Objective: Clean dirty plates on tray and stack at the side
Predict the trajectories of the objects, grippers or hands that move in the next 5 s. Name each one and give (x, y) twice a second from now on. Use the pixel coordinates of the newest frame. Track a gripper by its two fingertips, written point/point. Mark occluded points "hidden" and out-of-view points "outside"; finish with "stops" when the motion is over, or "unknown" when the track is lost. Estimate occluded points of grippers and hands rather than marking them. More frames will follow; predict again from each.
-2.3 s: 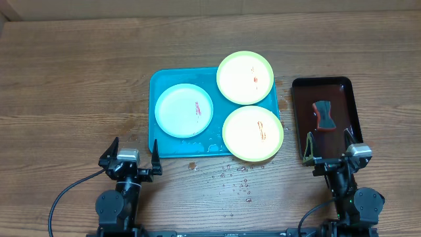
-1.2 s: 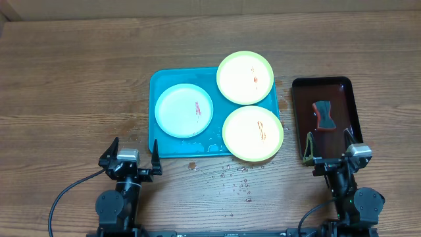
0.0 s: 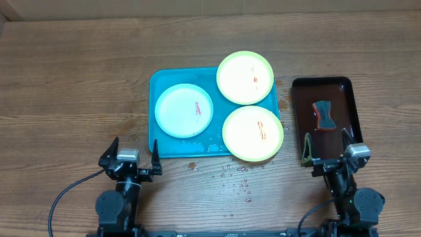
robot's left gripper: (119, 138)/(155, 140) (124, 136)/(159, 141) (128, 111)/(163, 118) (130, 90)/(164, 94) (144, 95)/(173, 95) (144, 105)/(163, 101) (155, 112)/(168, 111) (152, 114)/(164, 113) (152, 115)/(162, 113) (152, 113)/(161, 111) (154, 117)/(160, 116)
robot's right gripper: (307, 134)/(341, 130) (302, 137)/(334, 134) (308, 118)/(342, 117) (306, 103)/(338, 106) (298, 88)/(325, 92) (302, 94)/(322, 102) (305, 94)/(325, 102) (306, 95)/(327, 103) stops

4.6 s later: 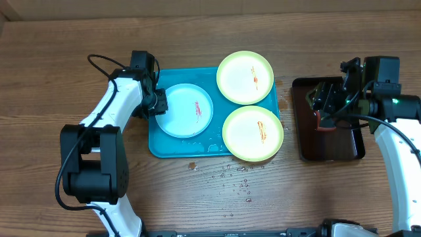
light blue plate: (184, 111) (184, 111) (185, 110) (186, 110) (187, 109) (187, 109) (187, 109) (188, 109) (190, 110) stops
red and green sponge: (324, 116) (324, 116) (324, 116) (324, 116) (324, 116) (324, 117) (325, 112) (319, 96) (270, 101) (222, 106) (206, 110)
robot's left gripper: (152, 112)/(161, 111) (155, 116)/(160, 115) (159, 116)/(159, 116) (160, 113)/(160, 113) (160, 113)/(160, 113) (160, 113)/(160, 113) (160, 112)/(160, 112) (162, 111)/(162, 111) (167, 112)/(167, 112) stops
robot's right gripper: (307, 97)/(328, 105) (307, 97)/(328, 105) (308, 99)/(326, 106) (320, 103)/(335, 110) (321, 114)/(336, 119) (324, 115)/(329, 116) (325, 116)/(325, 116) (326, 83)/(326, 83) (236, 73)/(236, 73) (212, 102)/(212, 102) (206, 108)/(206, 108)

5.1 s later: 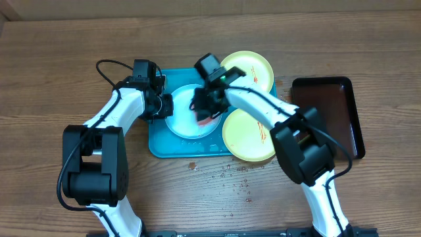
light blue plate: (193, 111) (194, 113) (196, 111) (196, 111) (196, 111) (196, 111) (195, 111) (196, 111) (194, 111) (183, 103) (168, 85)
red and green sponge: (204, 111) (198, 124) (199, 106) (200, 101) (202, 100) (197, 105) (207, 118) (242, 84) (305, 68) (343, 100) (338, 107)
robot's left gripper: (167, 112)/(167, 112) (168, 113)/(168, 113) (169, 113)/(169, 113) (169, 113)/(169, 113) (169, 113)/(169, 113) (169, 113)/(169, 113) (169, 113)/(169, 113) (169, 113)/(169, 113) (167, 116)/(167, 116) (155, 98)/(155, 98) (142, 79)/(142, 79)
robot's right gripper: (200, 111)/(200, 111) (204, 126)/(204, 126) (204, 99)/(204, 99) (185, 125)/(185, 125) (221, 101)/(221, 101) (190, 108)/(190, 108) (210, 116)/(210, 116) (225, 84)/(225, 84) (324, 57)/(324, 57) (345, 102)/(345, 102) (343, 103)/(343, 103)

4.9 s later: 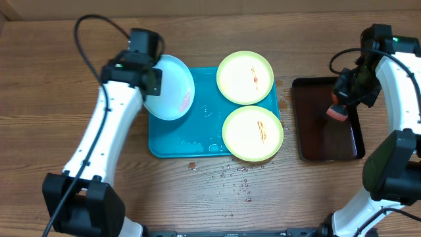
light blue plate: (168, 88) (166, 73) (166, 71) (165, 82) (125, 97) (95, 112) (102, 120) stops
robot's left gripper: (140, 81)/(140, 81) (150, 62)/(151, 62) (148, 59)/(148, 59) (148, 81)/(148, 81) (77, 100)/(77, 100) (72, 130)/(72, 130) (77, 140)/(84, 131) (100, 98)/(115, 91) (184, 68)/(200, 69) (211, 83)/(225, 84) (218, 81)/(219, 81)

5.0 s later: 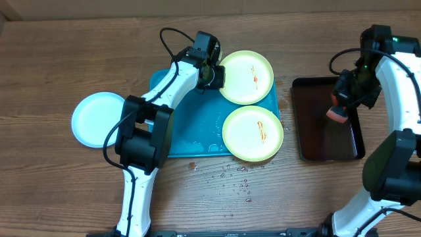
yellow plate: (245, 78) (232, 80) (195, 89) (192, 103) stops
red and green sponge: (338, 108) (338, 108) (328, 104) (277, 89) (224, 97) (213, 95) (210, 103) (203, 108) (212, 103) (194, 111) (200, 105)
robot's left gripper: (217, 81)/(220, 81) (207, 69)/(207, 69) (163, 89)/(163, 89) (166, 108)/(166, 108) (166, 109)/(170, 108) stops
robot's right gripper: (343, 105)/(343, 105) (343, 105)/(343, 105) (339, 102)/(339, 102) (269, 81)/(270, 81) (223, 94)/(223, 94) (218, 91)/(218, 91) (213, 102)/(213, 102) (202, 105)/(202, 105) (217, 100)/(217, 100) (199, 98)/(199, 98) (209, 113)/(209, 113)

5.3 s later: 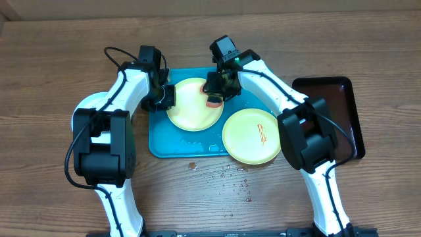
yellow plate: (195, 104) (195, 104) (194, 104) (185, 101) (180, 95) (177, 88) (175, 79) (180, 85) (158, 93) (107, 96) (99, 109)
red and green sponge: (212, 95) (199, 108) (206, 99) (249, 67) (266, 61) (272, 61) stops
robot's left gripper: (169, 108)/(169, 108) (169, 108)/(169, 107) (169, 107)/(169, 107) (158, 98)/(159, 98) (155, 93)/(156, 93) (161, 82)/(161, 82) (164, 74)/(164, 74) (171, 81)/(172, 81) (131, 89)/(131, 89) (68, 125)/(68, 125) (84, 132)/(84, 132)
robot's right gripper: (215, 92)/(215, 92) (193, 108)/(193, 108) (204, 102)/(204, 102) (253, 62)/(253, 62) (273, 58)/(273, 58) (274, 59)/(275, 59) stops

